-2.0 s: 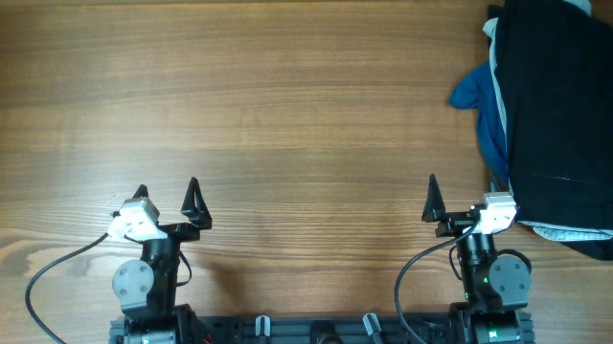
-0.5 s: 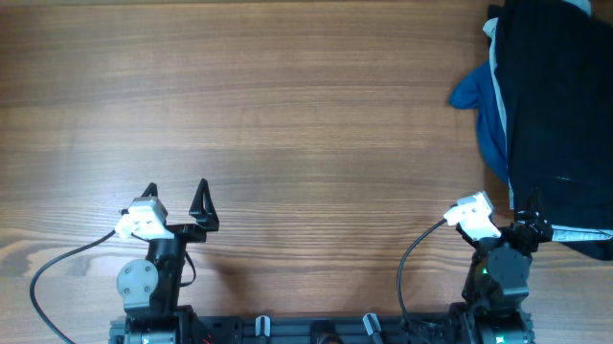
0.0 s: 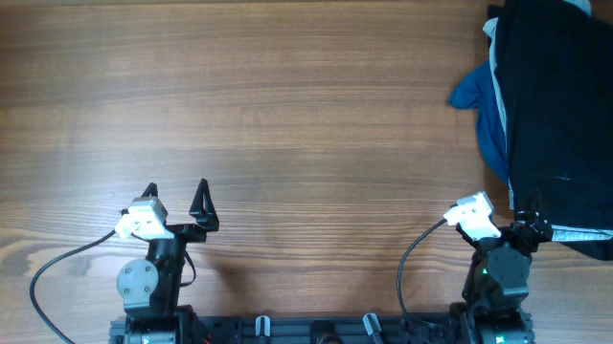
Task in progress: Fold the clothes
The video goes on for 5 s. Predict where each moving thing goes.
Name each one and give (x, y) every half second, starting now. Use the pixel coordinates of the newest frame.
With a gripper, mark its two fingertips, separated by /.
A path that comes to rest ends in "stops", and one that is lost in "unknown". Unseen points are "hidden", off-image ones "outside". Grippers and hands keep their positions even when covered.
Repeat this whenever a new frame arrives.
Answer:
robot's left gripper: (155, 184)/(202, 181) (155, 184)/(202, 181) (157, 185)/(204, 181) (159, 186)/(205, 182) (165, 172)/(210, 168) (163, 142)/(207, 129) (153, 111)/(199, 100) (162, 104)/(204, 89) (174, 120)/(213, 103) (137, 109)/(176, 88) (133, 128)/(169, 104)
robot's right gripper: (489, 201)/(534, 189) (445, 200)/(454, 175) (416, 207)/(414, 188) (401, 203)/(446, 173) (403, 137)/(453, 112) (392, 108)/(434, 87) (511, 65)/(564, 80) (507, 96)/(545, 111) (505, 113)/(520, 118) (455, 63)/(456, 63) (491, 155)/(532, 175)

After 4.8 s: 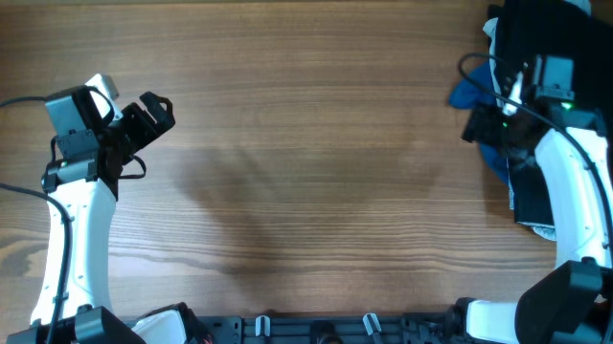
black shorts: (561, 115) (561, 115) (509, 116) (421, 112) (326, 99) (326, 113) (326, 122) (326, 122) (329, 118) (335, 110) (337, 109)
blue garment: (498, 119) (498, 119) (494, 120) (487, 121) (481, 120) stops
robot's left gripper: (133, 128)/(169, 103) (134, 129)/(169, 104) (131, 130)/(167, 105) (131, 130)/(167, 105) (130, 131)/(167, 106) (123, 132)/(163, 109) (127, 142)/(167, 119) (131, 151)/(166, 125) (132, 152)/(167, 126) (133, 153)/(168, 127) (135, 156)/(169, 130)
robot's right gripper: (469, 132)/(511, 148) (499, 174)/(536, 192) (517, 161)/(518, 161) (324, 156)/(324, 156) (260, 80)/(265, 77) (306, 114)/(306, 114) (251, 116)/(290, 94) (265, 162)/(277, 129) (263, 178)/(268, 158) (272, 136)/(272, 135) (271, 138)/(274, 133)

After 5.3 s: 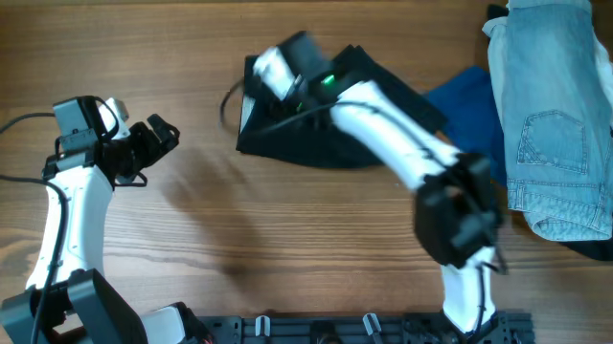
black shorts: (337, 111) (337, 103) (343, 103) (302, 72) (242, 101) (226, 116) (232, 118) (251, 104) (284, 81) (330, 172) (321, 154)
robot's left gripper: (145, 157)/(178, 132) (237, 150)/(273, 139) (265, 140)/(269, 139) (165, 19)/(165, 19) (106, 34)/(106, 34) outside (210, 1)/(211, 1) (211, 3)/(211, 3) outside (146, 60)/(147, 60) (223, 48)/(242, 42)
robot's right gripper: (282, 98)/(282, 98) (335, 47)/(335, 47) (335, 51)/(335, 51) outside (436, 53)/(463, 40) (326, 55)/(345, 48) (308, 103)/(337, 102) (336, 141)/(336, 141) (441, 20)/(441, 20) (517, 65)/(518, 65) (390, 49)/(397, 50)

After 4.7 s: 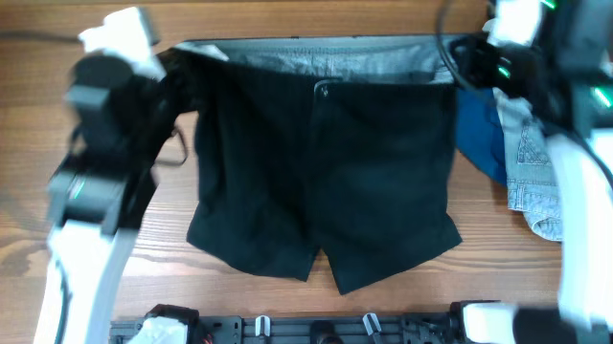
black shorts: (322, 158) (321, 151) (321, 151) (320, 151) (316, 153) (265, 159) (265, 153) (274, 142) (286, 136) (270, 156) (271, 153)
robot's left gripper: (186, 47)/(187, 46) (212, 32)/(252, 19) (186, 30)/(231, 28) (212, 51)/(240, 49) (213, 70)/(213, 70) (113, 177)/(152, 158) (61, 80)/(105, 46) (142, 95)/(185, 80) (139, 133)/(163, 129) (129, 183)/(130, 183) (90, 182)/(126, 160)
robot's right gripper: (448, 46)/(449, 46) (366, 22)/(401, 24) (387, 34)/(432, 30) (382, 34)/(427, 29) (380, 35)/(424, 31) (340, 118)/(381, 114) (322, 157)/(356, 146) (346, 71)/(379, 69) (340, 83)/(380, 82) (347, 92)/(385, 92) (368, 100)/(398, 103)

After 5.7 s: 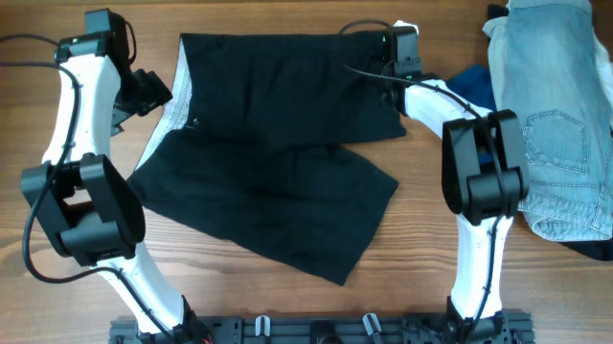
black shorts: (272, 148) (282, 141) (292, 133) (296, 130) (296, 130) (296, 130) (285, 117) (285, 119) (285, 113) (282, 110) (280, 107)
robot's left gripper: (125, 127)/(162, 104) (101, 96)/(150, 70) (133, 171)/(174, 142) (162, 207)/(179, 185) (173, 190)/(173, 190) (173, 190)/(173, 189) (161, 170)/(161, 169) (153, 164)/(153, 164) (154, 76)/(154, 76) (135, 70)/(166, 45) (180, 146)/(217, 132)
robot's right gripper: (383, 62)/(384, 62) (372, 35)/(413, 42) (364, 154)/(415, 163) (340, 230)/(385, 230) (334, 233)/(373, 225) (360, 249)/(376, 235) (374, 195)/(374, 195) (407, 110)/(407, 110) (372, 62)/(372, 62) (353, 33)/(394, 31) (355, 122)/(368, 121)

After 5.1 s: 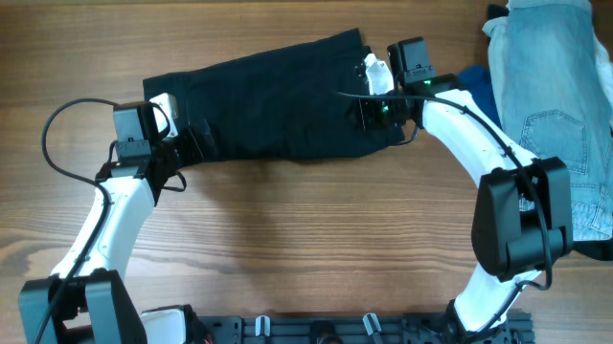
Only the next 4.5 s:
black shorts: (280, 106) (278, 106) (279, 106) (273, 102) (262, 96) (256, 101) (255, 112) (254, 124) (253, 130) (252, 134)
robot's left gripper: (181, 146)/(218, 132) (167, 114)/(209, 106) (148, 132)/(187, 123) (191, 125)/(192, 125) (146, 77)/(147, 77) (260, 61)/(260, 61) (244, 95)/(244, 95) (181, 94)/(182, 93) (172, 138)/(172, 138) (217, 105)/(223, 104)
robot's right gripper: (347, 120)/(359, 118) (367, 86)/(372, 85) (365, 101)/(366, 100) (364, 100)/(366, 100) (339, 104)/(344, 102) (329, 119)/(329, 119) (335, 109)/(336, 109) (316, 115)/(317, 115) (318, 122)/(318, 122) (318, 122)/(319, 122)

